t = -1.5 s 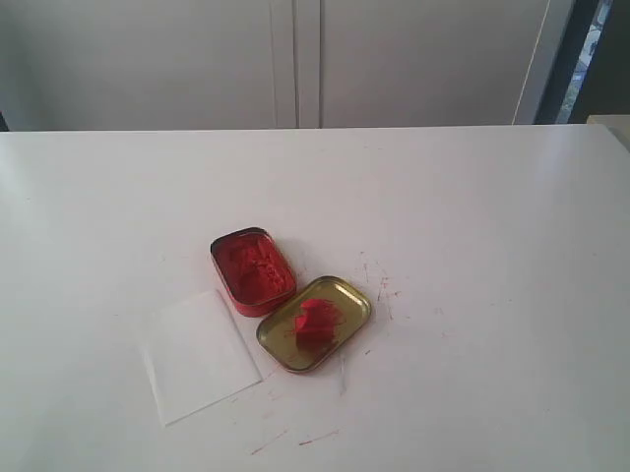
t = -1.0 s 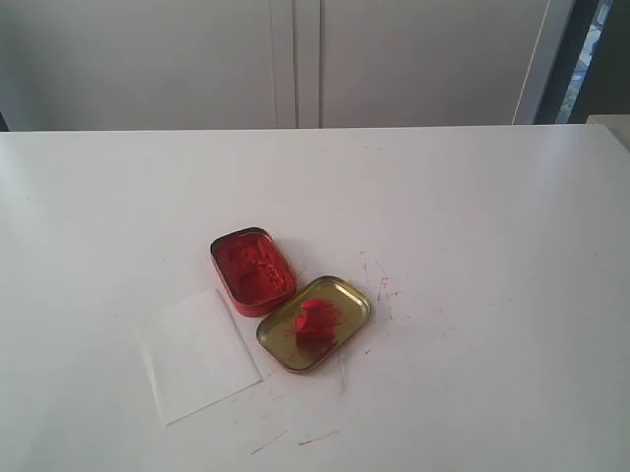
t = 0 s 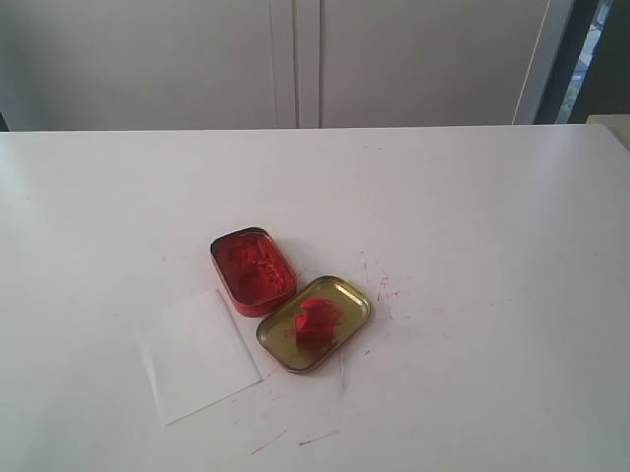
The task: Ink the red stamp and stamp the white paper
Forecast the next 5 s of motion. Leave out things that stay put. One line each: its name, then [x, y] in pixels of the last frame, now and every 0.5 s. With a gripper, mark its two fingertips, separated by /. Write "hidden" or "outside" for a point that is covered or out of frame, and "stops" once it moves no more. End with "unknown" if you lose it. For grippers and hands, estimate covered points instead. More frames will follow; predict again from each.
robot's right gripper: outside outside outside outside [595, 292]/[595, 292] [437, 210]/[437, 210] [341, 202]/[342, 202] [299, 237]/[299, 237] [314, 284]/[303, 248] [316, 315]/[305, 270] [318, 338]/[310, 295]

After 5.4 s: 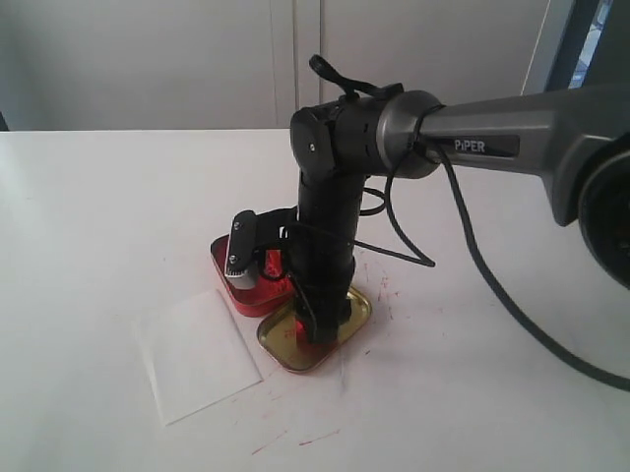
red stamp: [315, 324] [315, 326] [315, 328] [316, 325] [317, 321] [308, 262] [288, 232] [272, 225] [256, 247] [253, 259] [252, 262]
robot's right gripper: [314, 345]/[312, 303] [315, 336]/[314, 315] [317, 333]/[317, 324] [318, 333]/[318, 324] [318, 330]/[318, 321] [306, 275]/[310, 266] [287, 237]/[293, 230] [273, 232]/[279, 226] [254, 254]/[260, 247] [258, 262]/[265, 255] [252, 265]/[258, 258]

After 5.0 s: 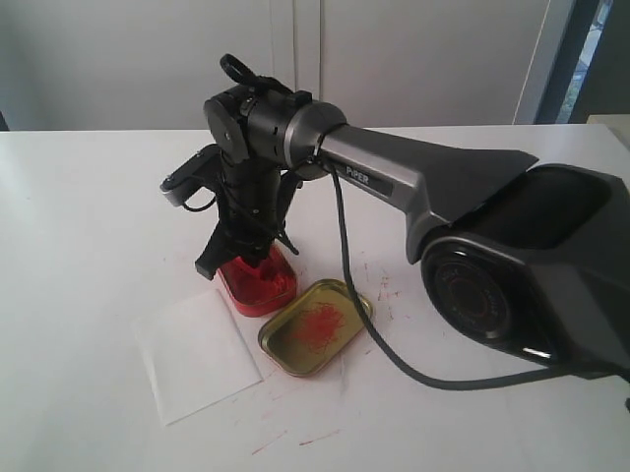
red stamp: [252, 262] [252, 263] [252, 260] [251, 258] [249, 251] [238, 211] [172, 240] [174, 305] [186, 326] [195, 347] [195, 347]
robot's right gripper: [252, 265]/[258, 258] [252, 269]/[258, 262] [250, 262]/[257, 256] [253, 264]/[259, 258] [252, 260]/[258, 253] [240, 213]/[247, 207] [148, 258]/[156, 250] [174, 309]/[183, 301] [185, 330]/[193, 322] [195, 353]/[203, 344] [195, 357]/[203, 348]

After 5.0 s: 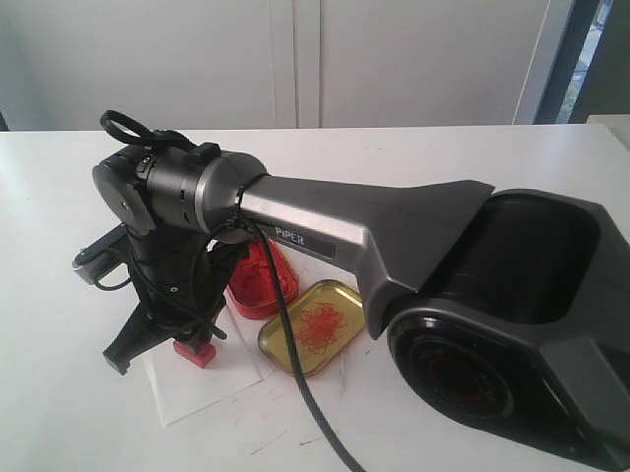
red stamp: [195, 347] [195, 347] [195, 347] [190, 332] [178, 320] [164, 309] [151, 298] [192, 353] [234, 409] [246, 418] [245, 406]
white paper: [198, 356] [198, 356] [198, 356] [193, 343] [184, 347] [174, 356] [164, 365] stops
robot's right gripper: [195, 357]/[203, 348] [195, 354]/[203, 345] [194, 352]/[202, 343] [189, 335]/[197, 326] [200, 332]/[208, 323] [192, 341]/[200, 332] [152, 307]/[162, 299] [175, 337]/[186, 330] [242, 425]/[250, 417] [253, 445]/[261, 438] [232, 425]/[241, 419]

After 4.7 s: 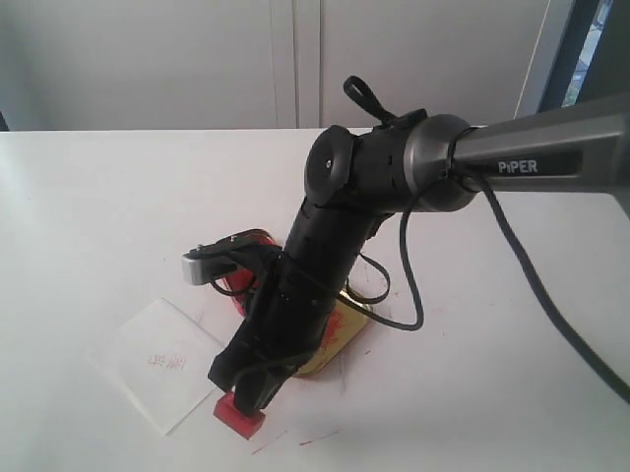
red stamp: [242, 409] [247, 404] [251, 397] stops
robot's right gripper: [242, 422]/[250, 415] [231, 421]/[240, 415] [232, 410]/[275, 378] [212, 333]/[257, 302] [241, 267]/[241, 266] [241, 263]/[241, 263] [243, 255]/[243, 255] [293, 166]/[293, 166] outside outside outside

